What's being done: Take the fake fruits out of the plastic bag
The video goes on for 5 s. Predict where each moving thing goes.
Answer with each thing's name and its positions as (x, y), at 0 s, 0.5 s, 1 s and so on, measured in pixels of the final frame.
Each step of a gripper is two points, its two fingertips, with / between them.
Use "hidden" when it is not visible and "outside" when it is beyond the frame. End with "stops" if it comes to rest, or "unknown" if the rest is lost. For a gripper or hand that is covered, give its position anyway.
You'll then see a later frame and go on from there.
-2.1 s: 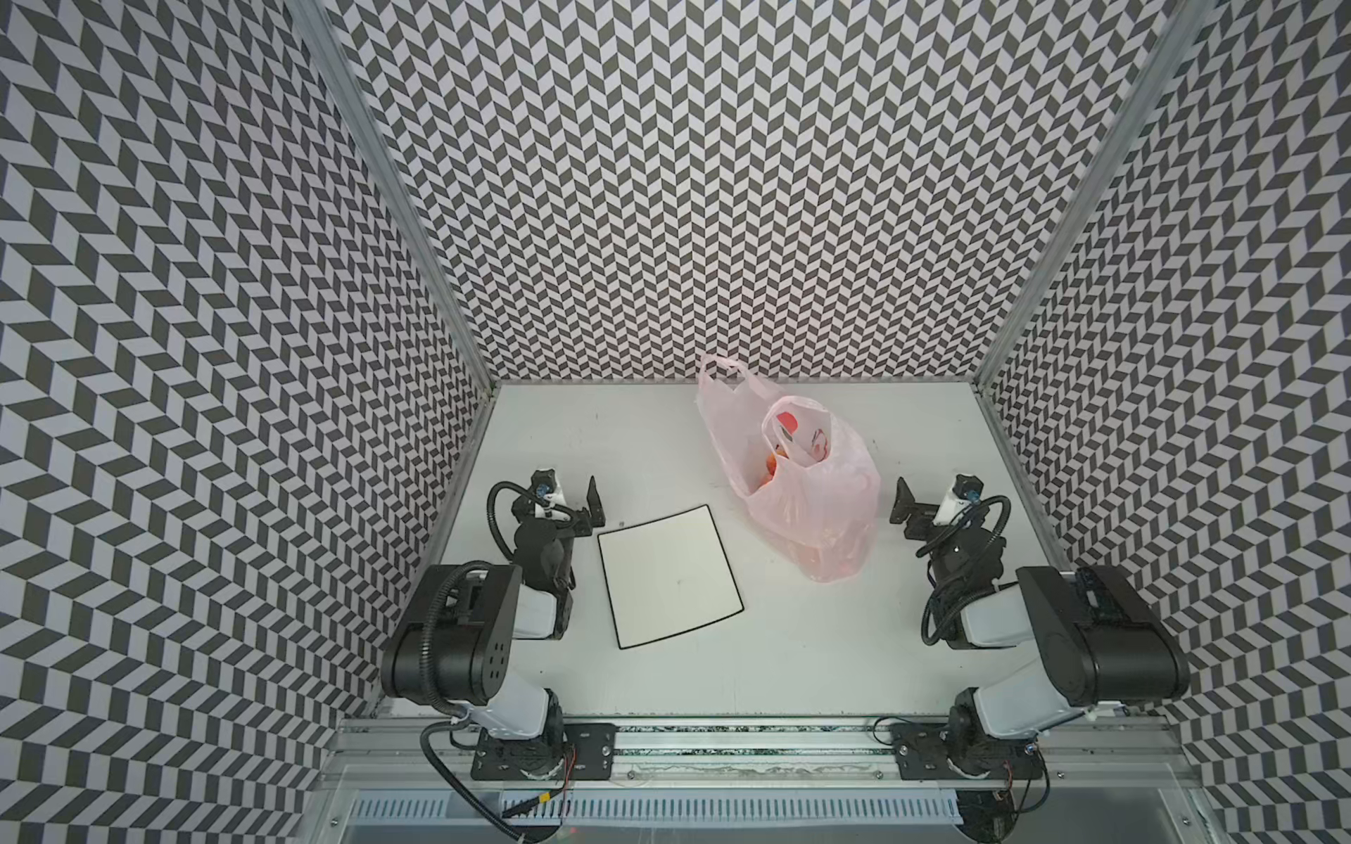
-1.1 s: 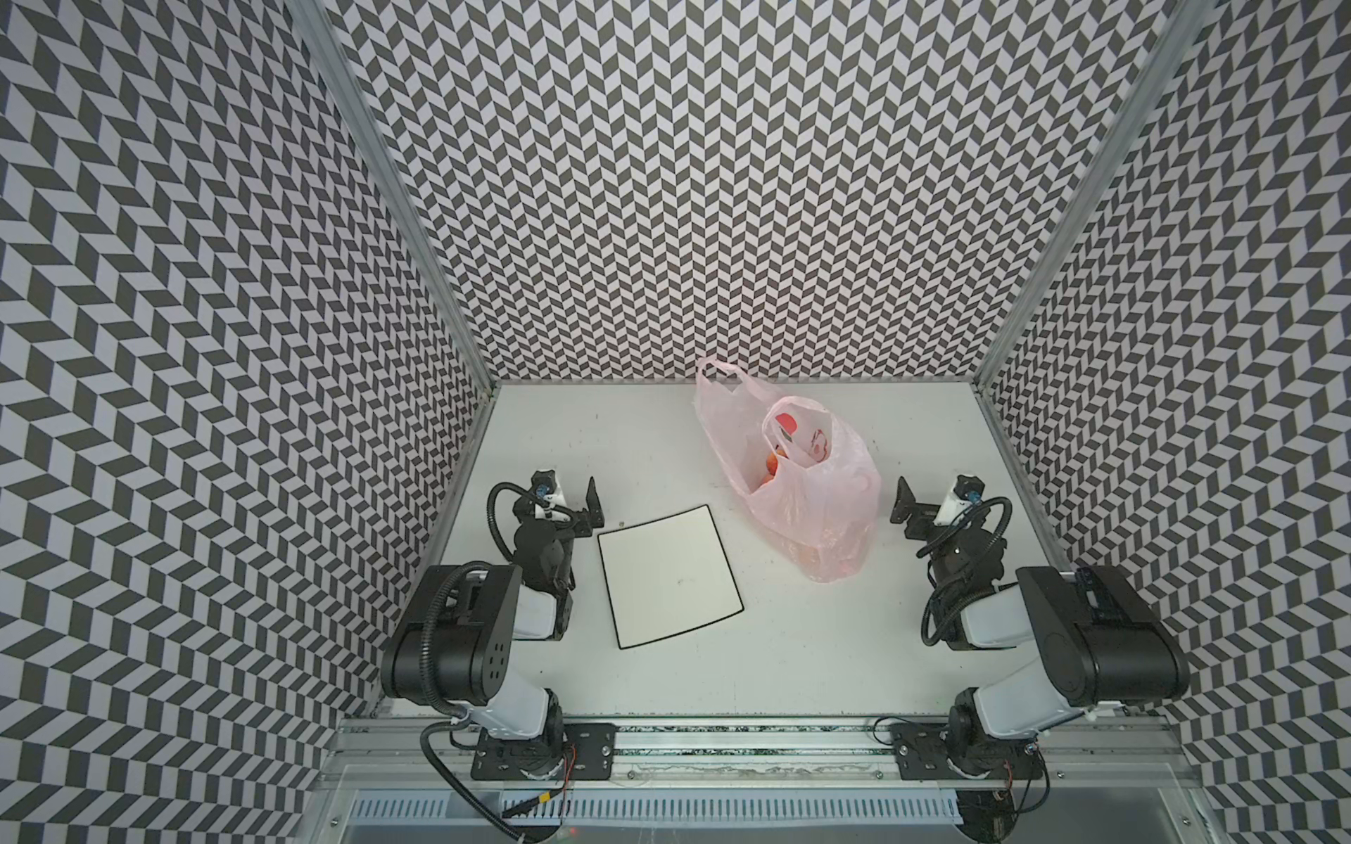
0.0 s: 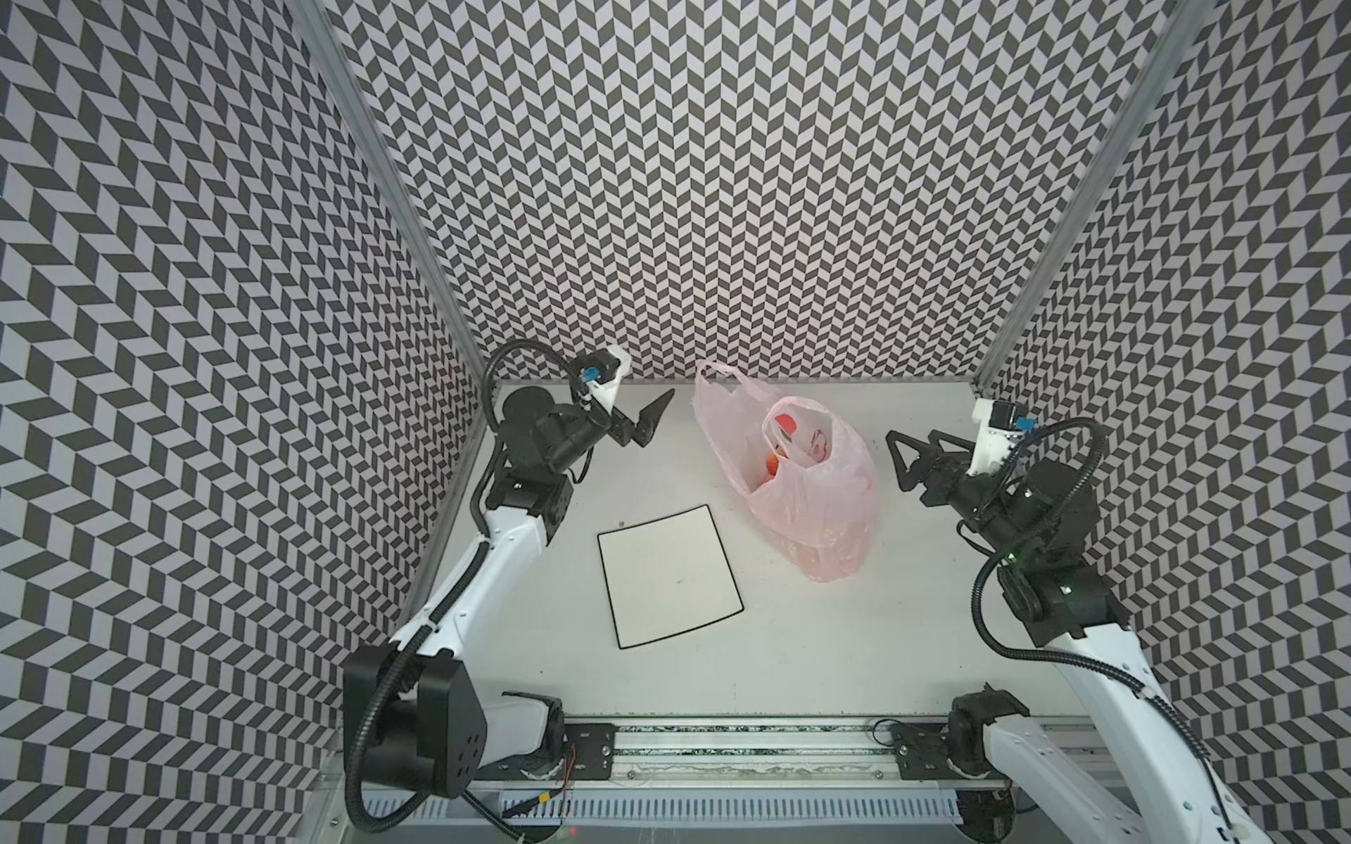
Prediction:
pink plastic bag: (798, 475) (797, 477) (794, 482) (792, 484) (791, 481) (787, 472) (783, 452) (795, 415) (801, 458) stops
yellow pear: hidden hidden hidden hidden (777, 513) (783, 513) hidden hidden (775, 462) stops
small pink peach: hidden hidden hidden (760, 496) hidden hidden hidden hidden (747, 468) stops
red strawberry: (773, 464) (773, 464) (771, 467) (762, 475) (752, 481) hidden hidden hidden (737, 460) stops
red strawberry: hidden hidden hidden (776, 481) (771, 490) (775, 494) hidden hidden hidden (752, 447) (749, 452)
left gripper: (627, 373)/(675, 388) (689, 379)/(711, 387) (726, 380)/(733, 384) (726, 375)/(733, 379) (727, 372)/(733, 377) (728, 366)/(735, 371) (728, 340)/(734, 345) (727, 314)/(734, 319) (737, 441)/(743, 447) (735, 462)/(741, 466) (728, 468)/(735, 473)
right gripper: (887, 433)/(933, 430) (863, 448)/(903, 441) (815, 450)/(844, 441) (755, 436)/(774, 430) (741, 437)/(756, 431) (764, 417)/(771, 413) (823, 360)/(827, 356) (876, 357)/(880, 351) (874, 487)/(880, 482) (929, 462)/(937, 456) (785, 481)/(804, 460)

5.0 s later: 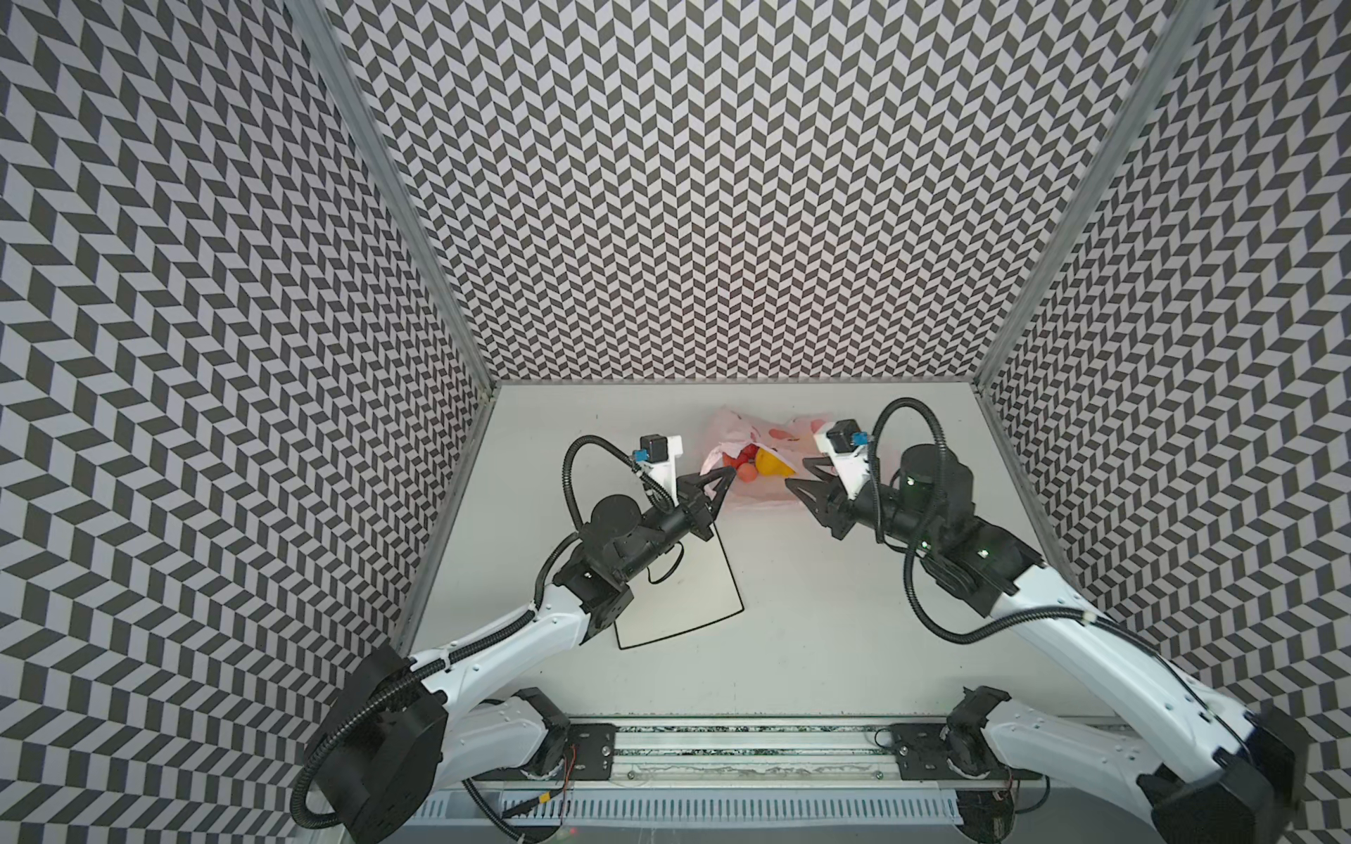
yellow pear: (775, 462) (770, 462) (769, 464) (763, 468) (768, 464) hidden hidden hidden (779, 473) (775, 490) (730, 565)
left gripper: (728, 468)/(735, 473) (722, 473)/(728, 479) (720, 483)/(727, 490) (724, 509)/(730, 515) (736, 532)/(741, 538) (739, 534)/(746, 540) (740, 530)/(747, 536) (735, 517)/(741, 523) (719, 492)/(725, 497) (709, 462)/(715, 467) (698, 448)/(705, 452)
right gripper: (785, 481)/(804, 460) (743, 483)/(760, 466) (743, 481)/(758, 459) (750, 488)/(762, 455) (747, 488)/(762, 455) (751, 475)/(764, 449) (752, 471)/(767, 448) (756, 471)/(770, 451) (763, 478)/(776, 460) (754, 499)/(774, 472) (709, 579)/(728, 545)

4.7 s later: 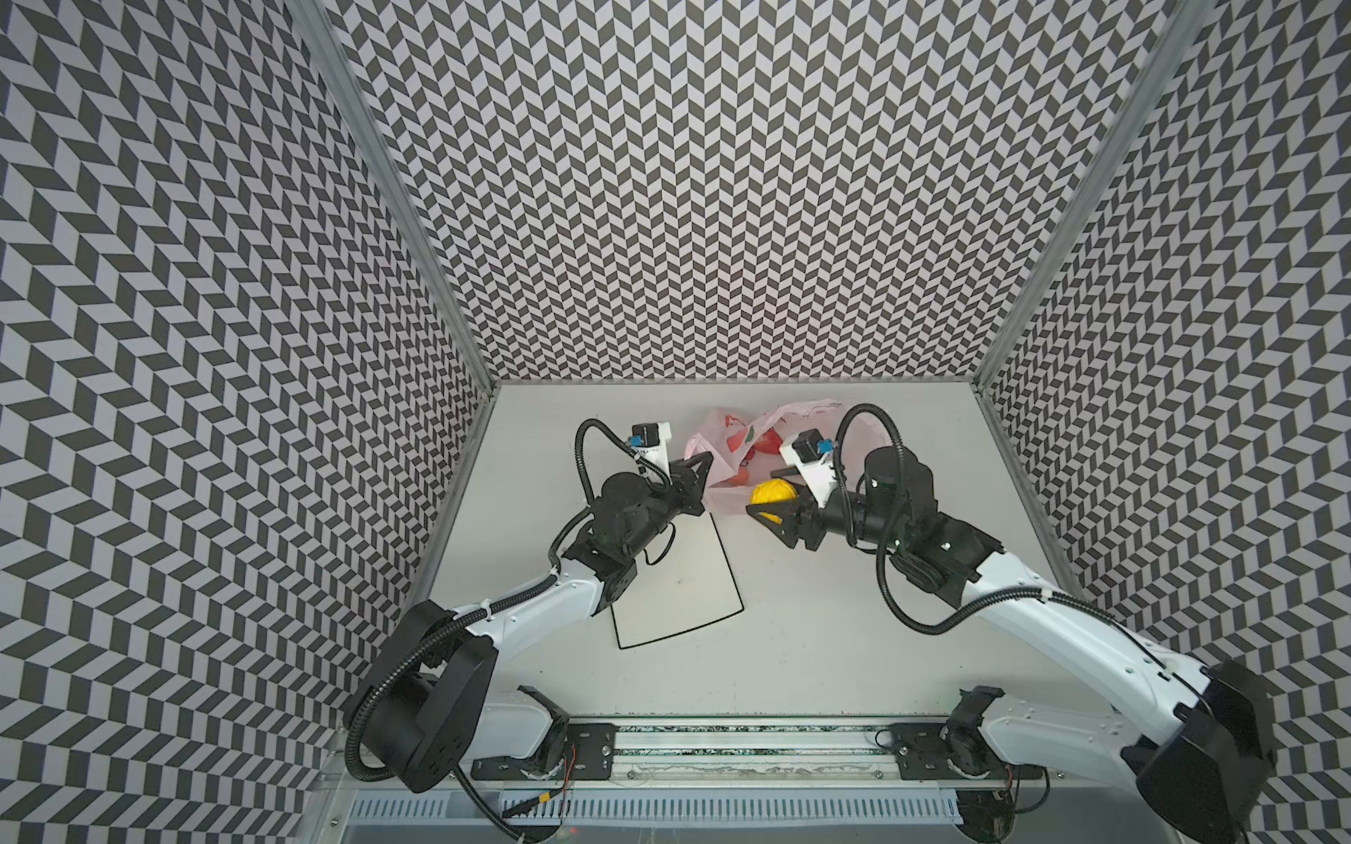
yellow pear: (773, 500) (701, 608) (693, 601) (687, 592) (682, 576) stops
left gripper: (707, 452)/(713, 456) (692, 445)/(699, 449) (692, 445)/(699, 449) (692, 445)/(699, 449) (695, 445)/(701, 449) (700, 445)/(706, 449) (704, 443)/(711, 448) (710, 455)/(715, 459) (725, 478)/(731, 484) (732, 488)/(738, 493) (731, 490)/(737, 494)
right gripper: (747, 511)/(773, 479) (684, 625)/(699, 589) (679, 617)/(691, 583) (678, 606)/(691, 569) (705, 552)/(727, 518) (741, 479)/(766, 461) (736, 474)/(754, 451) (746, 478)/(757, 444) (736, 477)/(753, 450) (736, 477)/(750, 455) (729, 480)/(741, 461)

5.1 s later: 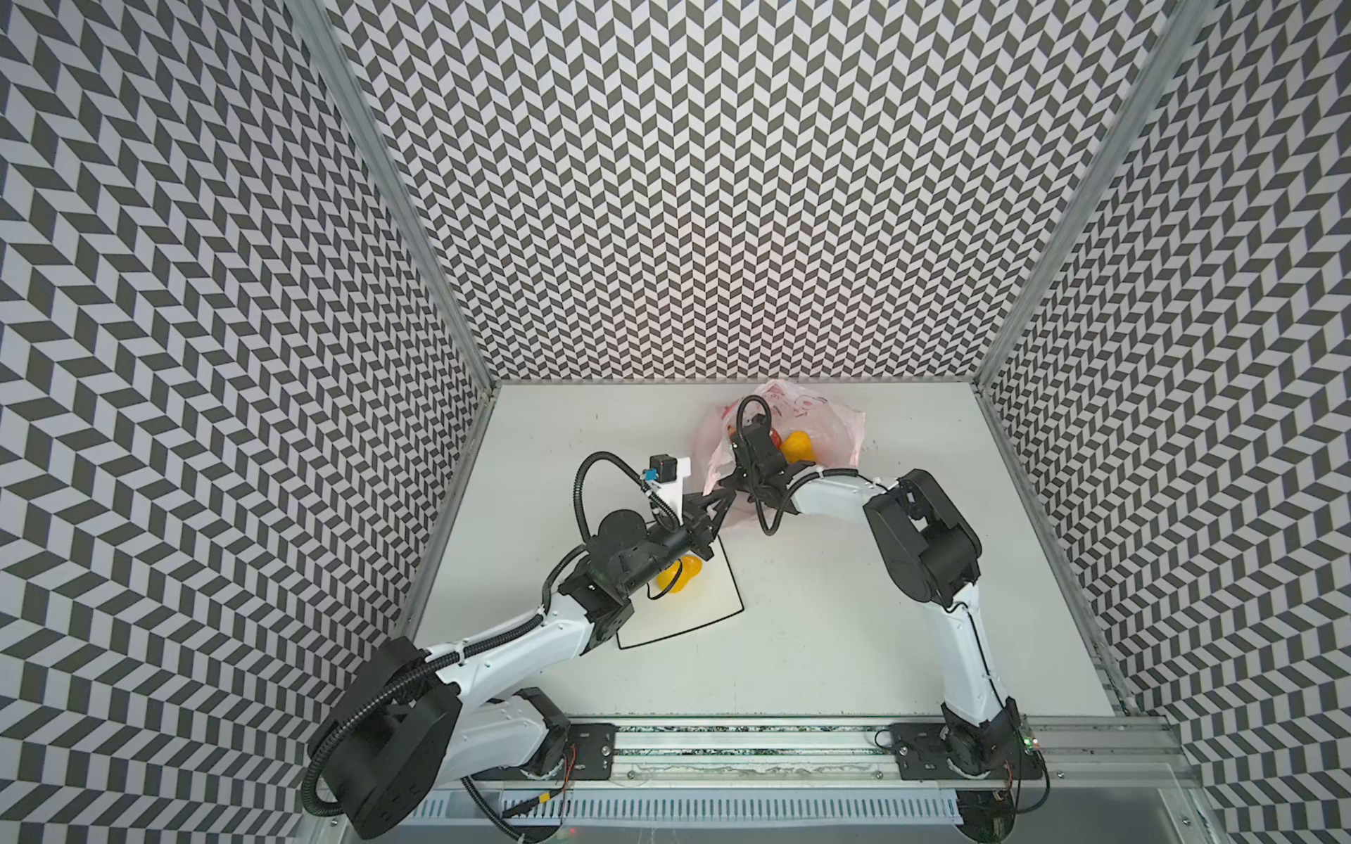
small pink peach: hidden hidden (747, 479) (733, 550) (718, 596) (706, 594) stops
left gripper: (730, 490)/(737, 494) (717, 478)/(723, 482) (708, 466)/(715, 470) (700, 457)/(706, 461) (697, 456)/(703, 460) (695, 455)/(702, 460) (695, 454)/(701, 459) (697, 454)/(703, 458) (701, 457)/(708, 462) (720, 471)/(726, 475) (731, 480)/(737, 486)
right gripper: (726, 481)/(739, 462) (727, 485)/(737, 466) (736, 482)/(746, 466) (722, 560)/(738, 538) (707, 607)/(718, 583) (694, 604)/(708, 580) (708, 568)/(725, 543) (754, 479)/(773, 459) (737, 469)/(751, 446) stops

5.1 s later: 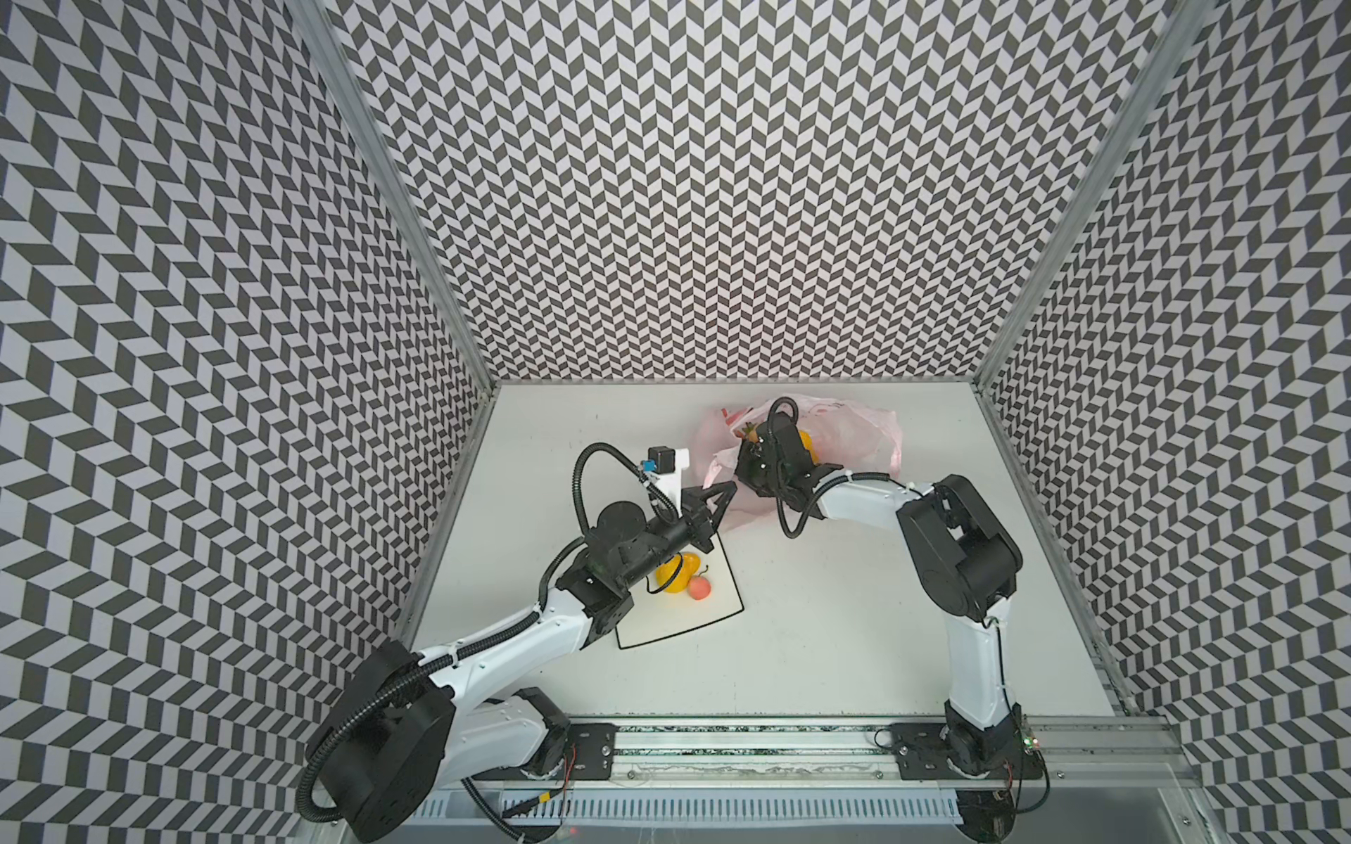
right gripper: (735, 466)/(747, 441) (737, 473)/(749, 445) (730, 471)/(742, 448) (738, 475)/(748, 457) (752, 475)/(760, 466) (763, 475)/(774, 466) (750, 482)/(765, 466) (731, 484)/(745, 460) (722, 485)/(734, 453) (719, 478)/(728, 446) (720, 473)/(727, 447)

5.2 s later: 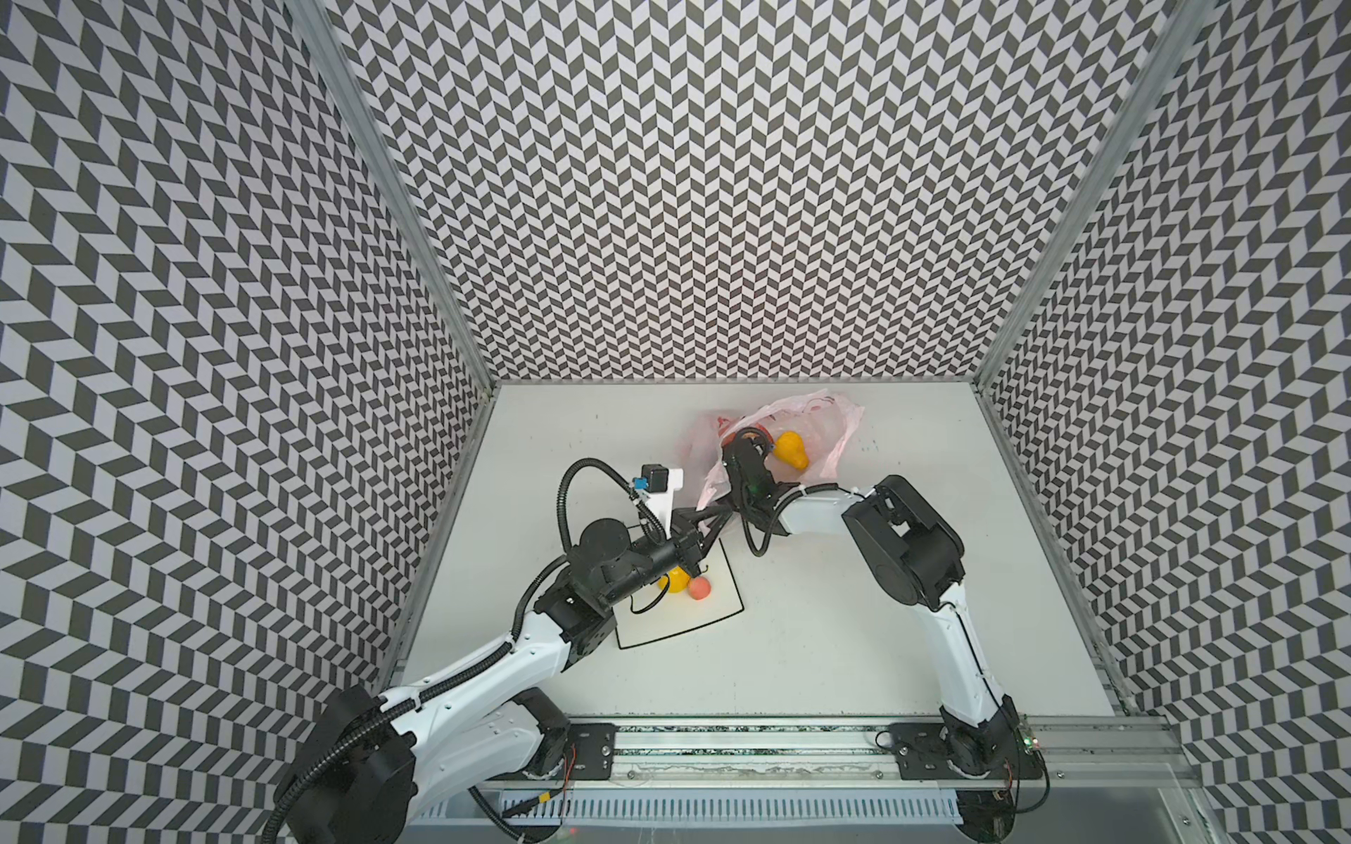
red strawberry: hidden hidden (739, 460) hidden hidden hidden (741, 483) (732, 506) (717, 544) (688, 616) hidden
left gripper: (726, 504)/(733, 511) (719, 498)/(725, 503) (716, 496)/(722, 502) (719, 498)/(725, 503) (720, 499)/(727, 504) (717, 497)/(723, 502) (713, 495)/(719, 501) (707, 483)/(713, 489) (699, 466)/(705, 470) (688, 453)/(694, 457) (686, 449)/(692, 456)
right gripper: (722, 473)/(728, 449) (732, 481)/(742, 463) (738, 480)/(750, 468) (733, 480)/(742, 457) (731, 480)/(736, 450) (732, 484)/(739, 457) (734, 488)/(742, 464) (725, 514)/(736, 489) (708, 556)/(724, 527) (676, 624)/(678, 595) (652, 614)/(656, 587)

